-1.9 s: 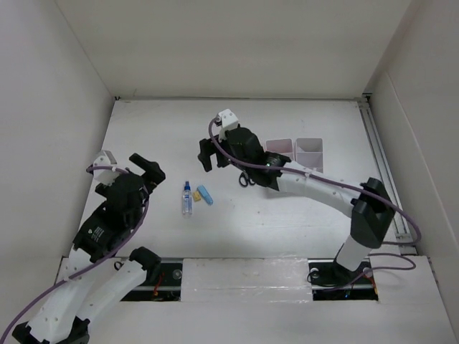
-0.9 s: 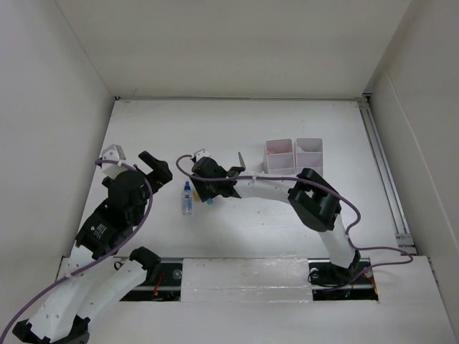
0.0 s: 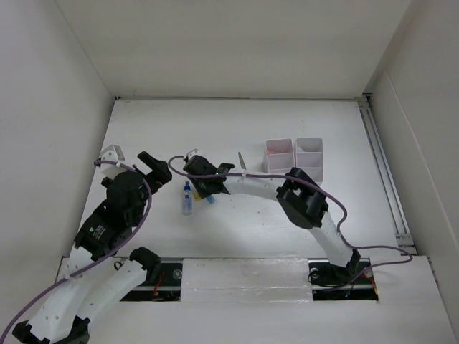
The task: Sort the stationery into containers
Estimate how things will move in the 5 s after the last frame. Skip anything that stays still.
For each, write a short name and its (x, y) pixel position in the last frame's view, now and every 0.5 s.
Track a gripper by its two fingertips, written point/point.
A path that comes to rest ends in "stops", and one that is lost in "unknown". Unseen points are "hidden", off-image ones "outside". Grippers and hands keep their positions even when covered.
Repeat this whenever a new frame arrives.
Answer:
light blue highlighter: (207, 195) (228, 164) (257, 156) (272, 151) hidden hidden hidden hidden hidden hidden hidden
robot's right gripper: (203, 192)/(208, 188) (222, 166)/(226, 162) (258, 148)/(260, 143) (269, 150)/(272, 144) (278, 153)/(282, 147) (278, 158)/(281, 152) (278, 162)/(280, 156) (276, 162)/(278, 156) (275, 164)/(276, 158) (275, 165)/(276, 159) (271, 166)/(277, 144)

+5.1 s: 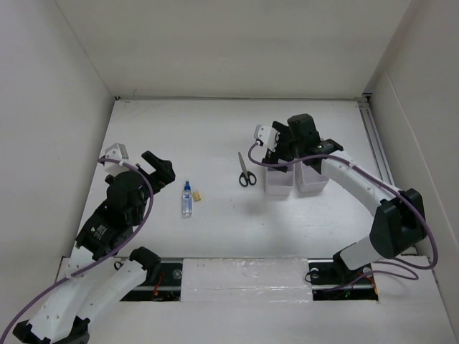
clear bottle with blue cap: (187, 199) (188, 199) (188, 199) (188, 199) (187, 199) (184, 199) (179, 200) (176, 200) stops
robot's right gripper: (271, 163)/(277, 139) (272, 162)/(280, 137) (243, 117)/(269, 103) (209, 157)/(232, 150) (195, 203)/(211, 196) (188, 196)/(203, 190) (194, 198)/(204, 194) (198, 193)/(202, 192) (235, 162)/(240, 161) (310, 157)/(315, 159) (319, 161)/(323, 163)

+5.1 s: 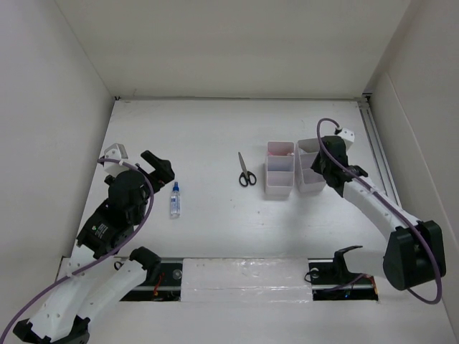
robot's right gripper: (317, 162)/(322, 163) (314, 155)/(319, 157) (314, 153)/(318, 154) (315, 154)/(319, 156) (316, 156)/(320, 157) (314, 162)/(319, 165) (312, 161)/(316, 164) (312, 160)/(315, 163) (310, 160)/(314, 163) (306, 158)/(315, 165) (295, 148)/(309, 157)

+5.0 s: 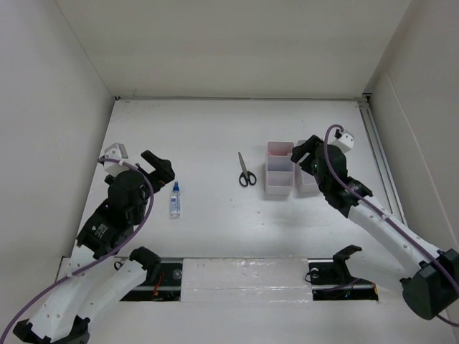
clear bottle with blue cap: (175, 200) (175, 200) (175, 200) (175, 200) (176, 197) (183, 188) (195, 174) (200, 173) (201, 173) (201, 173) (218, 168)
robot's left gripper: (144, 175)/(169, 161) (160, 184)/(185, 170) (167, 196)/(188, 182) (168, 200)/(183, 189) (174, 197)/(177, 195) (177, 172)/(183, 168) (195, 164)/(200, 163) (202, 165)/(206, 166) (203, 166)/(207, 167) (202, 166)/(206, 167) (180, 156)/(199, 159)
robot's right gripper: (294, 148)/(309, 157) (266, 169)/(284, 170) (264, 180)/(280, 177) (267, 185)/(283, 181) (270, 188)/(285, 183) (242, 208)/(255, 197) (211, 201)/(220, 188) (204, 188)/(207, 177) (196, 185)/(196, 177) (195, 184)/(195, 179) (201, 180)/(204, 175)

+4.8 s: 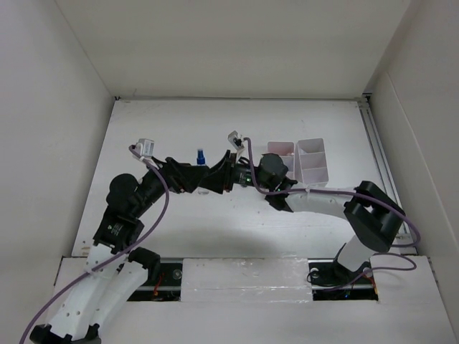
clear bottle with blue cap: (202, 172) (245, 162) (314, 158) (329, 166) (330, 171) (331, 168) (328, 165) (327, 165) (320, 162) hidden hidden
robot's left gripper: (190, 163)/(207, 166) (151, 157)/(177, 151) (143, 168)/(170, 161) (145, 169)/(172, 162) (148, 169)/(174, 163) stops
robot's right gripper: (196, 182)/(197, 177) (237, 166)/(242, 163) (302, 159)/(309, 162) (320, 165)/(327, 170) (324, 167)/(331, 173) (324, 166)/(330, 171) (323, 162)/(330, 168) (323, 162)/(329, 168) (317, 162)/(323, 168) (317, 164)/(323, 170) (318, 167)/(324, 173)

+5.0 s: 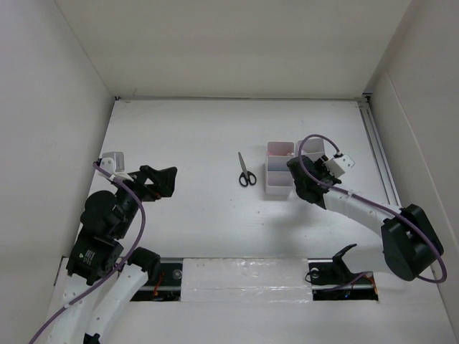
robot's right gripper: (318, 167)/(324, 173) (317, 165)/(323, 171) (317, 166)/(323, 173) (316, 167)/(322, 174) (316, 167)/(322, 174) (316, 167)/(321, 173) (316, 167)/(322, 174) (315, 167)/(321, 174) (314, 166)/(322, 175) (312, 164)/(322, 175) (308, 154)/(324, 169)

